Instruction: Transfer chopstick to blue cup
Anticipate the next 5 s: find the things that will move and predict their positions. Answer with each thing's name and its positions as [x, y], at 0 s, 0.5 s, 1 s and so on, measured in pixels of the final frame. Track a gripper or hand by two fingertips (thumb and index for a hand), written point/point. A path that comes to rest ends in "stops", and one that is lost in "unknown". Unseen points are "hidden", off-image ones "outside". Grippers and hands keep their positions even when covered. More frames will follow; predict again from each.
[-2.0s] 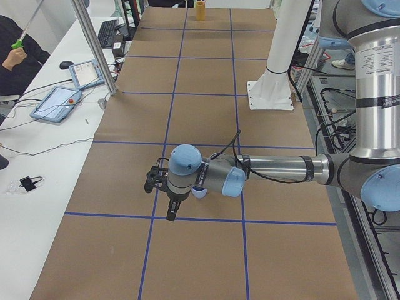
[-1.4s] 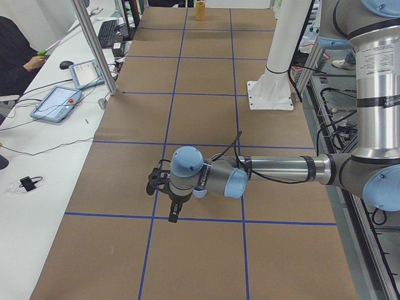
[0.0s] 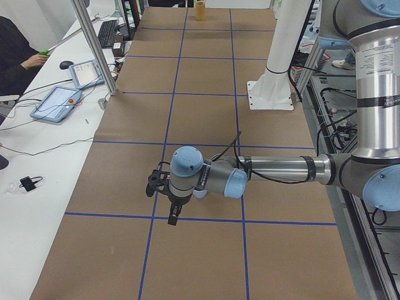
blue cup: [199, 189] [199, 189] [199, 189] [199, 189] [199, 189] [199, 189] [199, 189] [196, 177] [190, 156] [185, 131] [184, 96]
human hand on the left: [42, 55]/[48, 57] outside outside outside outside outside outside outside outside outside [20, 49]/[26, 52]
robot's left gripper: [173, 221]/[179, 199] [172, 218]/[179, 196] [168, 212]/[175, 191] [175, 203]/[179, 183] [188, 199]/[191, 180] [192, 198]/[196, 179] [195, 202]/[198, 184] [197, 196]/[197, 191] [197, 175]/[197, 174] [179, 132]/[179, 131] [183, 95]/[183, 95]

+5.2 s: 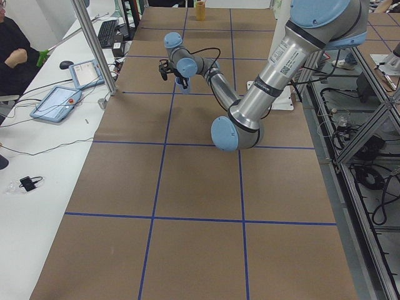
robot's left gripper: [185, 89]/[185, 89] [186, 85]/[186, 85] [188, 87]/[188, 87] [190, 88]/[189, 88] [190, 86]/[189, 80] [185, 80]/[182, 69] [185, 81]/[182, 70] stops
robot's right gripper: outside outside outside outside outside outside outside outside [205, 2]/outside [207, 3]/outside [207, 2]/[207, 2]

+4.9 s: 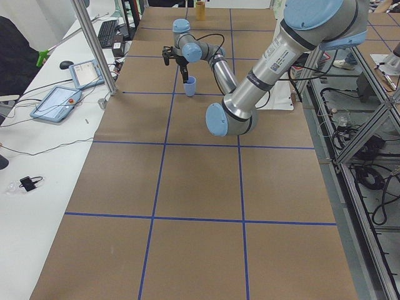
pink chopstick: hidden hidden hidden hidden hidden hidden [166, 1] [170, 18] [175, 36] [183, 50] [190, 65]
robot's left gripper: [185, 83]/[182, 72] [185, 84]/[182, 73] [185, 83]/[182, 72] [185, 86]/[182, 75] [185, 88]/[183, 76] [173, 96]/[174, 84] [152, 118]/[155, 105] [136, 145]/[142, 129] [141, 172]/[150, 154] [147, 186]/[154, 168] [147, 190]/[154, 171]
robot's right gripper: [207, 2]/[207, 1] [206, 1]/[206, 1] outside outside outside outside outside [176, 12]/[177, 12] [186, 29]/[186, 28] [195, 46]/[196, 46] [201, 57]/[201, 56]

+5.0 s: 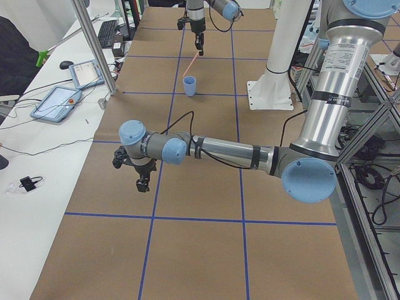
pink chopstick: [191, 65] [192, 69] [194, 74] [194, 77] stops
robot's left gripper: [147, 190]/[154, 171] [147, 190]/[154, 172] [147, 192]/[154, 173] [146, 194]/[153, 176] [145, 194]/[153, 176] [145, 194]/[153, 175] [144, 193]/[152, 175] [143, 194]/[151, 175] [145, 203]/[153, 183] [159, 223]/[166, 202] [159, 233]/[166, 210]
robot's right gripper: [201, 57]/[201, 56] [204, 62]/[204, 61] [205, 67]/[205, 66] [202, 72]/[202, 71] [200, 72]/[201, 69] [186, 60]/[190, 54] [176, 37]/[181, 32] [181, 19]/[181, 13] [189, 7]/[186, 1] [194, 5]/outside [197, 6]/outside

